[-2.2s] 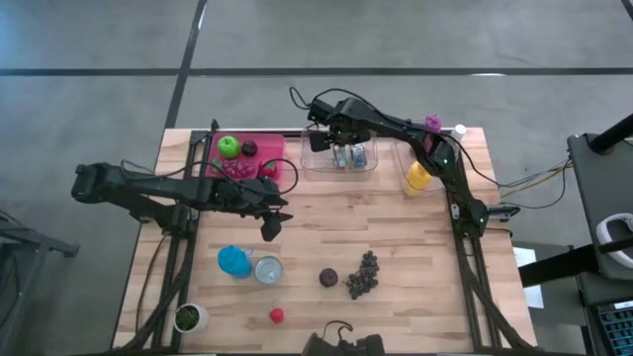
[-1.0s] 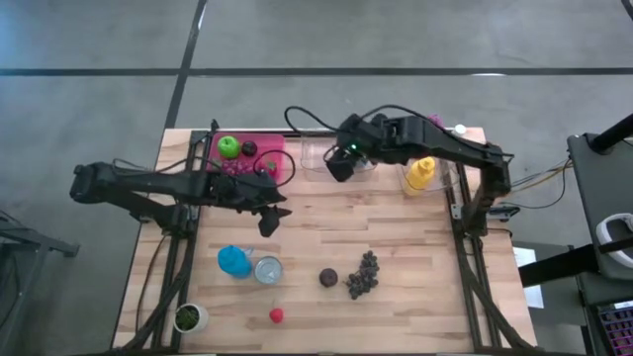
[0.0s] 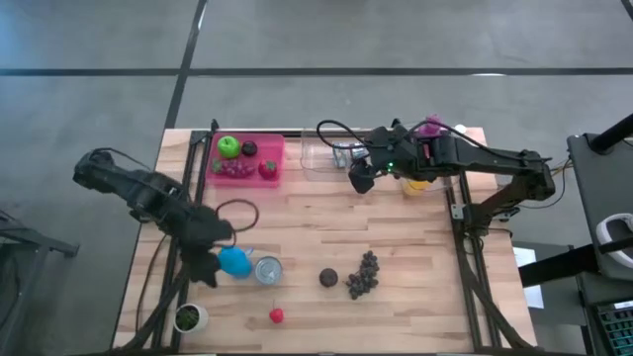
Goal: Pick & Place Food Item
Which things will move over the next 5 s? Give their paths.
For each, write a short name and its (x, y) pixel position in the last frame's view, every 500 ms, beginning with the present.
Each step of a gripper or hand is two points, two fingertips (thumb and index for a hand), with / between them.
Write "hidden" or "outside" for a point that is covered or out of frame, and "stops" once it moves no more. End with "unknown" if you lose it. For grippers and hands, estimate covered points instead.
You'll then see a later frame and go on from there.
blue water bottle: (234, 261) (234, 261) (237, 262) (238, 262) (239, 261) (241, 257) (245, 248) (253, 241) (267, 241) (286, 242) (305, 242)
robot's left gripper: (211, 276)/(216, 286) (207, 281)/(216, 291) (216, 280)/(224, 290) (218, 279)/(226, 289) (215, 255)/(222, 266) (219, 262)/(225, 273) (229, 247)/(237, 256) (231, 241)/(240, 248) (245, 235)/(254, 242) (268, 227)/(276, 233) (286, 228)/(295, 236)

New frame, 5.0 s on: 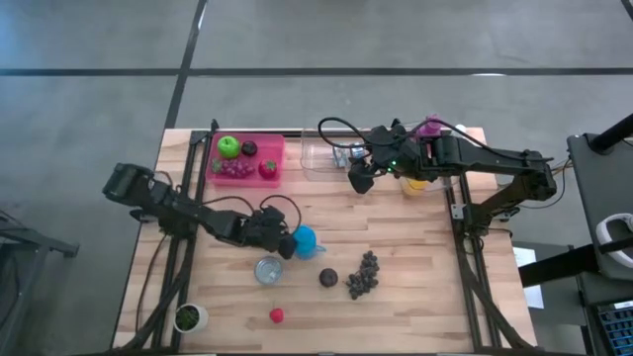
blue water bottle: (305, 242) (321, 244) (327, 244) stops
robot's left gripper: (286, 228)/(295, 236) (309, 227)/(316, 236) (297, 219)/(305, 228) (284, 203)/(290, 212) (278, 200)/(285, 211) stops
robot's right gripper: (351, 158)/(362, 147) (350, 165)/(360, 152) (351, 205)/(352, 189) (339, 231)/(335, 215) (328, 245)/(322, 230) (330, 244)/(324, 231) (328, 242)/(323, 228) (327, 245)/(322, 232) (327, 242)/(322, 232) stops

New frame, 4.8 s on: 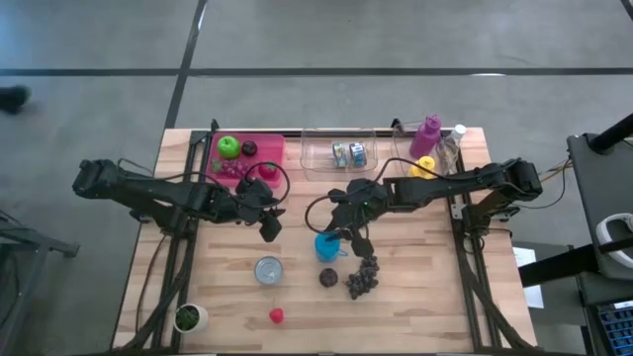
blue water bottle: (327, 245) (327, 245) (329, 244) (334, 220) (347, 188) (371, 142) (398, 127) (409, 127) (411, 132) (409, 137) (408, 143)
human hand on the left: outside outside (82, 7)/(76, 13) outside outside outside outside (10, 20)/(4, 30) outside outside outside
robot's right gripper: (326, 240)/(324, 236) (326, 240)/(325, 236) (327, 237)/(326, 233) (331, 223)/(329, 219) (353, 170)/(354, 166) (382, 126)/(385, 124) (406, 110)/(410, 109) (417, 107)/(421, 106) (413, 112)/(417, 111) (412, 113)/(415, 113) (412, 120)/(416, 120)

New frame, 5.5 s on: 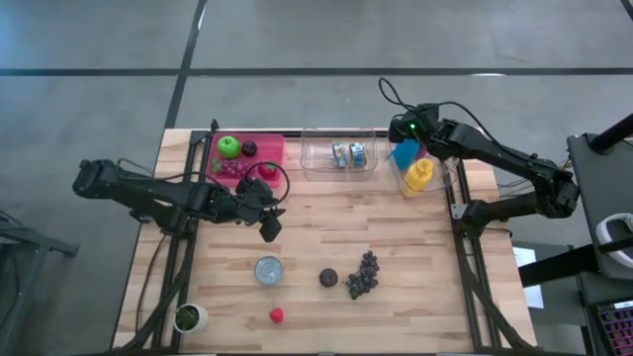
robot's left gripper: (279, 201)/(285, 210) (279, 201)/(285, 210) (279, 201)/(285, 210) (279, 201)/(285, 210) (279, 201)/(285, 210) (269, 229)/(273, 239) (244, 258)/(251, 265) (256, 268)/(261, 275) (260, 267)/(266, 274) (266, 259)/(272, 266) (276, 242)/(282, 249)
robot's right gripper: (411, 123)/(417, 123) (408, 116)/(419, 116) (400, 101)/(411, 100) (389, 104)/(394, 101) (377, 128)/(378, 127) (372, 148)/(372, 148) stops

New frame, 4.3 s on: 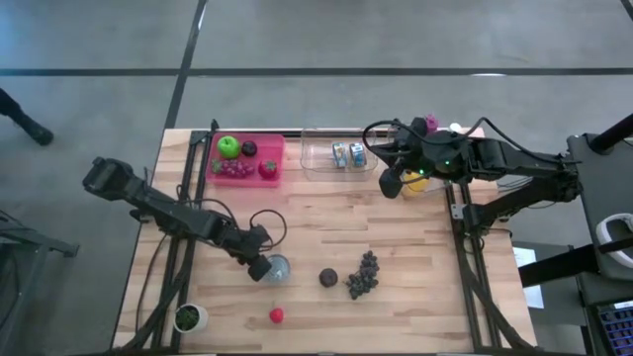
silver tin can: (276, 268) (279, 265) (279, 265) (279, 265) (279, 265) (279, 265) (279, 265) (285, 264) (300, 259) (321, 252) (327, 251)
robot's left gripper: (263, 263)/(268, 270) (272, 249)/(277, 255) (282, 231)/(288, 238) (284, 225)/(289, 231) (283, 217)/(288, 226) (261, 226)/(268, 234) (258, 267)/(263, 274) (266, 271)/(271, 278) (284, 262)/(288, 269) (308, 250)/(312, 259) (320, 237)/(324, 245)

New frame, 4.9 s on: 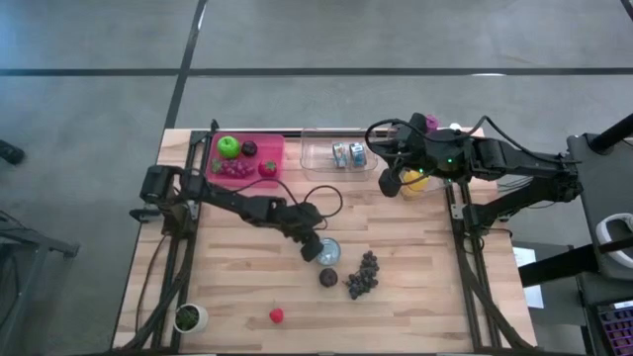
human hand on the left: outside outside outside outside outside outside outside outside outside (164, 70)/(166, 79) (302, 31)/(297, 41)
robot's left gripper: (318, 239)/(322, 247) (321, 235)/(325, 243) (310, 228)/(314, 236) (310, 222)/(314, 230) (310, 222)/(311, 224) (304, 220)/(304, 221) (293, 223)/(293, 224) stops
robot's right gripper: (370, 145)/(370, 145) (370, 145)/(370, 145) (370, 145)/(370, 145) (369, 149)/(369, 149) (358, 203)/(358, 203) (348, 228)/(348, 228) (339, 243)/(339, 243) (338, 246)/(338, 246) (337, 243)/(337, 243) stops

